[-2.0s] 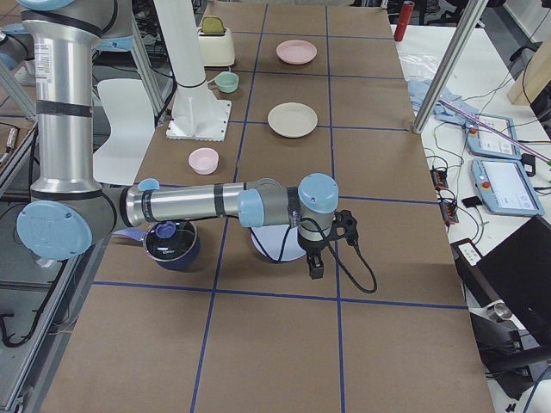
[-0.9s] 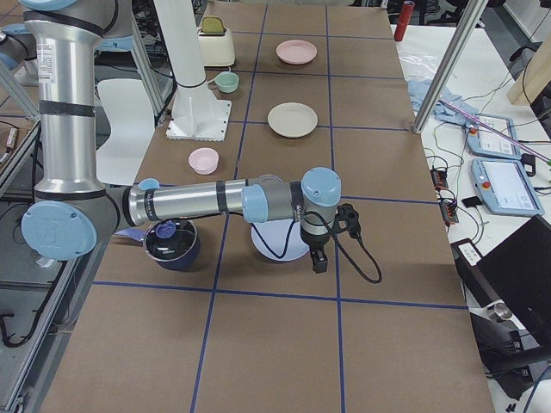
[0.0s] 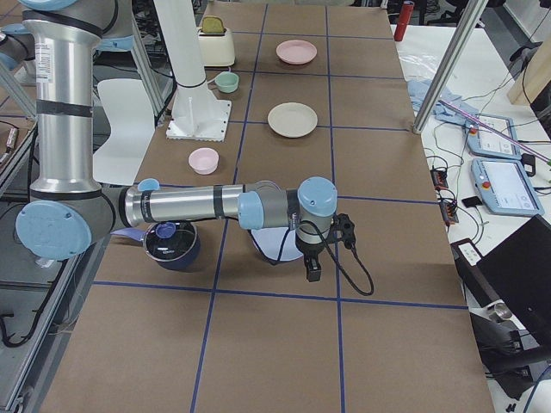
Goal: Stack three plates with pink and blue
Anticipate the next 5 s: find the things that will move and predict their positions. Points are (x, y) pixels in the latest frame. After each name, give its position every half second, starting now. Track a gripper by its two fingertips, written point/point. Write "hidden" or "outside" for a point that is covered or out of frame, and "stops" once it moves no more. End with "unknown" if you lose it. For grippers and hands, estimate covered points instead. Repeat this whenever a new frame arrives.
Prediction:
pink plate: (296, 52) (296, 52) (296, 52) (296, 52) (296, 52) (296, 52) (297, 54) (298, 56) (295, 76) (292, 92) (290, 106)
robot's left gripper: outside/(306, 1) outside/(307, 0) outside/(305, 5) (307, 10)/(303, 17) (300, 27)/(296, 33) (295, 39)/(292, 44) (295, 44)/(292, 47) (297, 47)/(297, 47) (294, 66)/(294, 66) (286, 89)/(286, 89) (288, 95)/(288, 95)
robot's right gripper: (304, 248)/(310, 277) (301, 251)/(306, 280) (301, 250)/(307, 278) (298, 258)/(302, 287) (296, 261)/(300, 290) (296, 259)/(300, 288) (295, 253)/(300, 282) (295, 249)/(299, 278) (291, 256)/(296, 285) (287, 258)/(292, 287) (287, 257)/(292, 286)

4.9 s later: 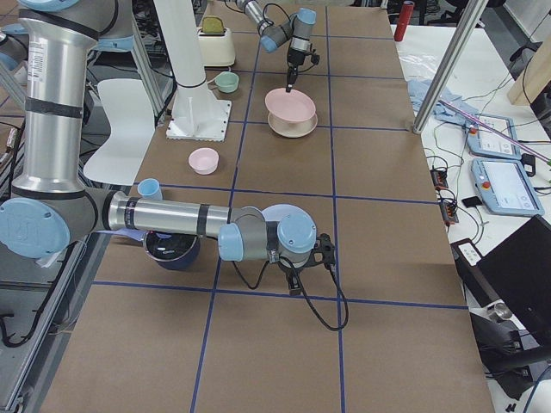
pink plate: (290, 105) (291, 111) (292, 118) stops
light blue plate: (282, 233) (282, 233) (282, 233) (283, 233) (284, 232) (286, 231) (291, 216) (294, 181) (292, 137) (291, 109) (292, 108)
robot's left gripper: (287, 94)/(287, 95) (289, 93)/(290, 95) (295, 81)/(297, 84) (297, 80)/(299, 82) (297, 80)/(299, 83) (297, 80)/(300, 82) (297, 80)/(299, 82) (299, 72)/(299, 74) (303, 61)/(302, 64) stops
robot's right gripper: (287, 257)/(292, 287) (286, 258)/(291, 287) (284, 257)/(289, 285) (291, 256)/(296, 282) (295, 250)/(299, 275) (295, 255)/(297, 263) (298, 245)/(298, 246) (299, 199)/(299, 200) (292, 148)/(291, 149) (286, 124)/(285, 125) (287, 124)/(287, 125)

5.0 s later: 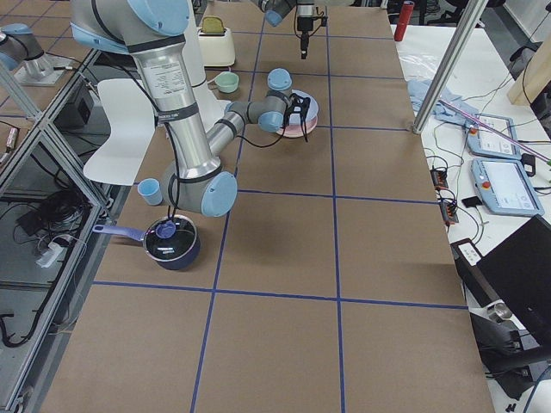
robot's left gripper: (304, 59)/(303, 62) (304, 59)/(303, 62) (309, 49)/(305, 53) (314, 24)/(307, 29) (315, 1)/(308, 8) outside/(306, 2) outside outside outside outside outside
robot's right gripper: (287, 124)/(287, 125) (289, 123)/(286, 134) (303, 146)/(299, 165) (306, 202)/(307, 225) (292, 247)/(297, 274) (285, 252)/(288, 281) (286, 253)/(290, 282) (288, 249)/(291, 278) (287, 250)/(290, 278) (289, 249)/(291, 277) (291, 245)/(292, 274)

